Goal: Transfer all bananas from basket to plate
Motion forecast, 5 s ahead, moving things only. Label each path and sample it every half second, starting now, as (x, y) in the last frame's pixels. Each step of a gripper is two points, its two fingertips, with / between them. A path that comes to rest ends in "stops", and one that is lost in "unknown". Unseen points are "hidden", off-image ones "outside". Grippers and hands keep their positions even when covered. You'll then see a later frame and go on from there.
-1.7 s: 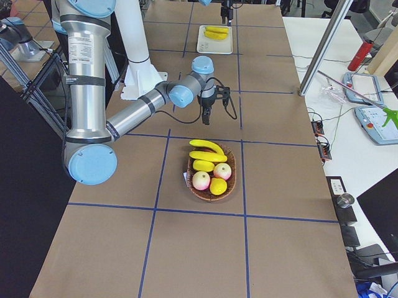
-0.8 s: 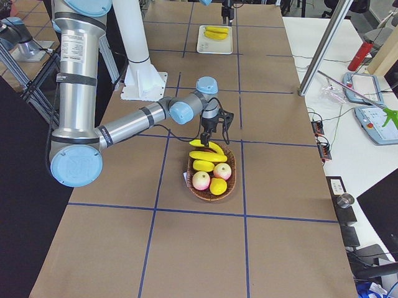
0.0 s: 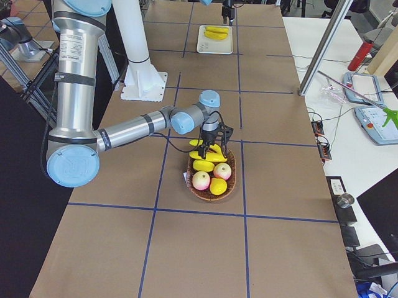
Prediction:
straight yellow banana: (208, 156) (208, 156) (208, 156) (208, 156) (208, 153) (215, 127) (222, 100) (226, 78) (220, 72) (214, 65) (209, 60)
robot's left gripper: (225, 25)/(230, 27) (225, 25)/(230, 27) (225, 25)/(230, 27) (225, 25)/(230, 27) (225, 25)/(230, 27) (225, 26)/(230, 28) (227, 26)/(232, 28) (227, 31)/(233, 32) (226, 35)/(233, 33) (220, 46)/(228, 42) (220, 52)/(228, 48)
robot's right gripper: (212, 146)/(204, 158) (209, 146)/(202, 158) (208, 150)/(200, 162) (207, 150)/(200, 162) (206, 153)/(202, 159) (214, 140)/(210, 147) (229, 106)/(227, 114) (222, 75)/(222, 83) (211, 63)/(211, 70) (207, 60)/(207, 67) (205, 58)/(206, 65)

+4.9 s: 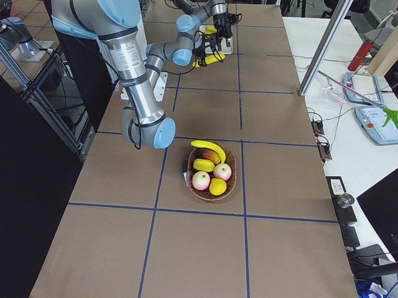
straight yellow banana: (209, 60) (209, 59) (209, 59) (208, 59) (208, 58) (212, 55) (216, 52) (221, 48) (219, 44) (216, 40) (215, 36)
robot's left gripper: (220, 51)/(228, 47) (216, 56)/(224, 52) (214, 58)/(222, 55) (215, 60)/(222, 58) (217, 61)/(220, 60) (217, 61)/(220, 60) (221, 60)/(224, 60) (228, 51)/(231, 51) (228, 42)/(231, 44) (224, 39)/(225, 41) (222, 38)/(224, 41)
robot's right gripper: (205, 59)/(206, 65) (205, 58)/(205, 65) (205, 58)/(205, 65) (205, 58)/(205, 65) (205, 57)/(205, 64) (203, 52)/(204, 65) (202, 49)/(202, 64) (206, 62)/(205, 76) (206, 68)/(206, 81) stops

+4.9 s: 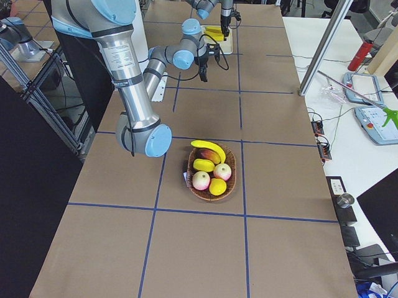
robot's right gripper: (206, 68)/(206, 81) (206, 68)/(206, 81) (206, 69)/(206, 82) (204, 84)/(204, 96) (208, 101)/(206, 114) (208, 118)/(207, 129) (207, 130)/(207, 140) (205, 135)/(206, 145) (204, 138)/(205, 146) stops

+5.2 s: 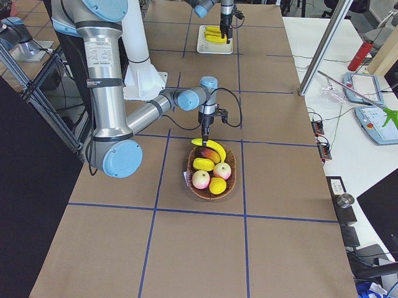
curved yellow banana: (211, 146) (217, 125) (220, 100) (217, 75) (215, 57) (215, 51) (214, 45) stops
robot's left gripper: (222, 39)/(227, 44) (223, 40)/(227, 44) (224, 40)/(229, 44) (224, 42)/(231, 41) (223, 42)/(230, 38) (220, 43)/(230, 38) (218, 46)/(228, 40) stops
robot's right gripper: (204, 139)/(204, 144) (206, 128)/(207, 133) (212, 97)/(213, 102) (208, 67)/(208, 73) (204, 50)/(205, 57) (204, 43)/(205, 50) (201, 38)/(202, 46) (201, 37)/(202, 44) (200, 37)/(202, 44) (200, 37)/(202, 44) (199, 31)/(202, 47)

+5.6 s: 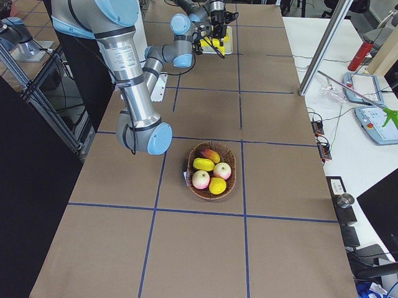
robot's left gripper: (218, 49)/(222, 48) (226, 47)/(229, 47) (228, 43)/(230, 45) (222, 42)/(223, 45) (219, 41)/(221, 46) (219, 33)/(220, 41) (225, 13)/(223, 22) outside/(227, 4) outside outside outside
robot's right gripper: (200, 35)/(203, 52) (209, 50)/(210, 65) (215, 63)/(215, 77) (215, 66)/(215, 80) (215, 67)/(216, 81) (217, 79)/(218, 92) (222, 106)/(226, 119) (228, 144)/(235, 162) (223, 165)/(227, 186) (216, 182)/(219, 204) (216, 188)/(218, 209)

